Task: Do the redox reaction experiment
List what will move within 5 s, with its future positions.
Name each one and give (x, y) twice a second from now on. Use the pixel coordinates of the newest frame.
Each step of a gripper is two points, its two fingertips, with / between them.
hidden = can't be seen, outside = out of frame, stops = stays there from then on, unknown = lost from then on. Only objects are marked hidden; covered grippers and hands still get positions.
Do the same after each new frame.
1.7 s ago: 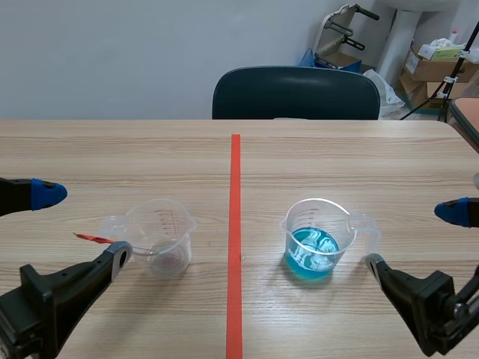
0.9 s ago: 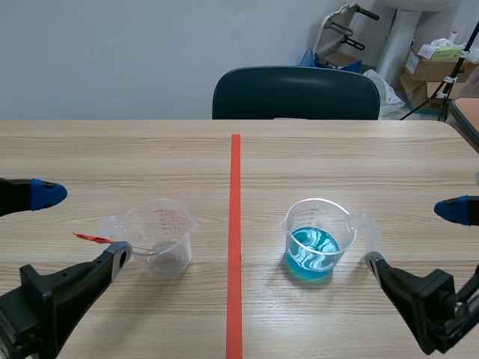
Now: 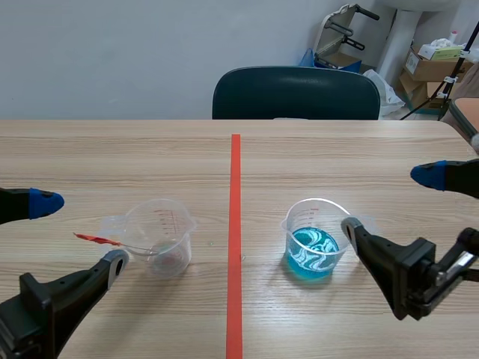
metal strip with red taped handle: (132, 248) (132, 248) (132, 248) (132, 248) (132, 248) (133, 244) (132, 229) (130, 207) (120, 173) (102, 126) (100, 117)
robot's left gripper: (59, 207)/(117, 252) outside/(51, 265) outside outside outside outside outside outside outside outside outside
robot's right gripper: (354, 220)/(420, 175) (294, 205)/(355, 158) (227, 216)/(282, 160) (140, 253)/(191, 170) (98, 252)/(147, 174) (94, 232)/(130, 174) (108, 204)/(114, 193) (114, 186)/(115, 185) (83, 123)/(84, 122) (55, 33)/(57, 32) (58, 24)/(60, 23)

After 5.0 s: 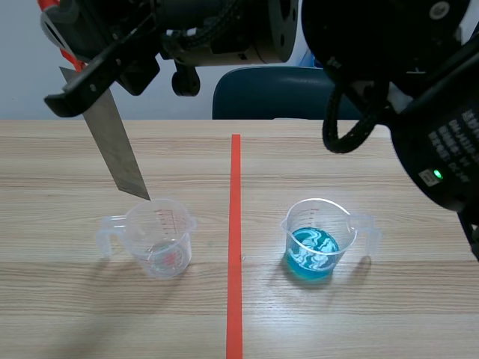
metal strip with red taped handle: (100, 117) (101, 117) (101, 116) (101, 116) (101, 116) (101, 116) (129, 113) (207, 116) (284, 119) (315, 121) (334, 122)
robot's right gripper: (58, 24)/(60, 23) (58, 24)/(60, 23) (58, 24)/(60, 23) (58, 23)/(60, 22) (58, 23)/(60, 22) (58, 23)/(60, 22) (94, 33)/(96, 32) (187, 15)/(188, 14) (285, 27)/(286, 25) (321, 72)/(322, 71) (339, 44)/(340, 43)

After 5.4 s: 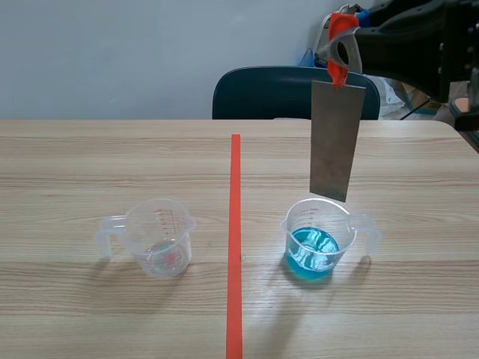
robot's left gripper: outside outside outside outside outside outside outside outside outside (45, 207)/(45, 207) (160, 168)/(160, 168)

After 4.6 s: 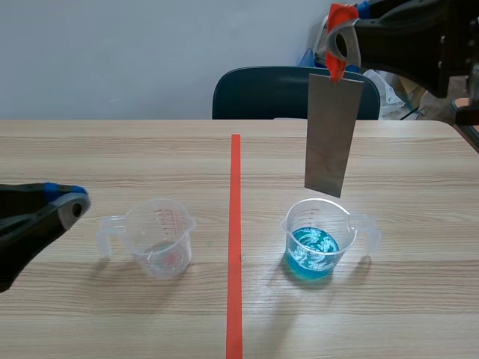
robot's left gripper: (76, 197)/(76, 197) (173, 161)/(173, 161) (232, 148)/(232, 148) (259, 168)/(259, 168) (276, 167)/(276, 167) (283, 164)/(283, 164) (281, 165)/(281, 165) (257, 176)/(257, 176) (239, 187)/(239, 187) (219, 205)/(219, 205) (215, 202)/(254, 248)

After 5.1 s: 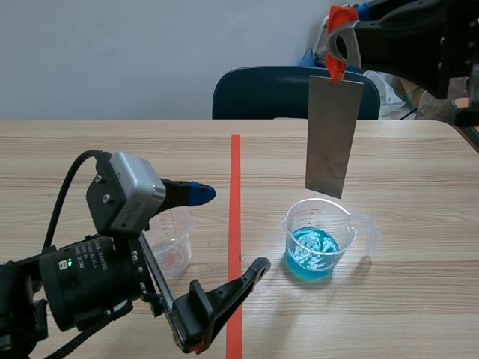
metal strip with red taped handle: (332, 117) (332, 117) (332, 117) (332, 117) (332, 117) (332, 117) (332, 117) (332, 117) (339, 122) (342, 129) (339, 139)
robot's right gripper: (339, 38)/(339, 37) (339, 38)/(339, 37) (339, 38)/(339, 37) (339, 38)/(339, 37) (339, 38)/(339, 37) (339, 38)/(339, 37) (339, 38)/(339, 37) (339, 38)/(339, 37) (339, 39)/(339, 38) (352, 54)/(352, 53) (350, 44)/(351, 43)

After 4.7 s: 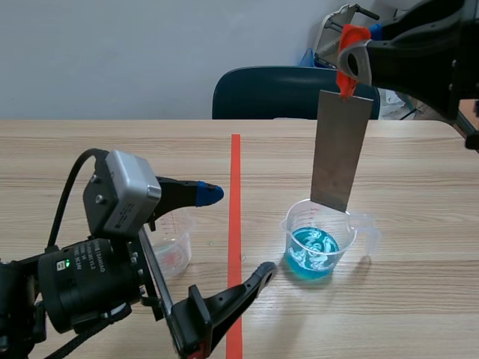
metal strip with red taped handle: (341, 132) (337, 145) (332, 157) (331, 184) (329, 209) (323, 220) stops
robot's right gripper: (350, 55)/(351, 54) (348, 49)/(348, 48) (340, 95)/(340, 94) (331, 141)/(332, 139) (331, 169)/(331, 168) (324, 188)/(324, 187) stops

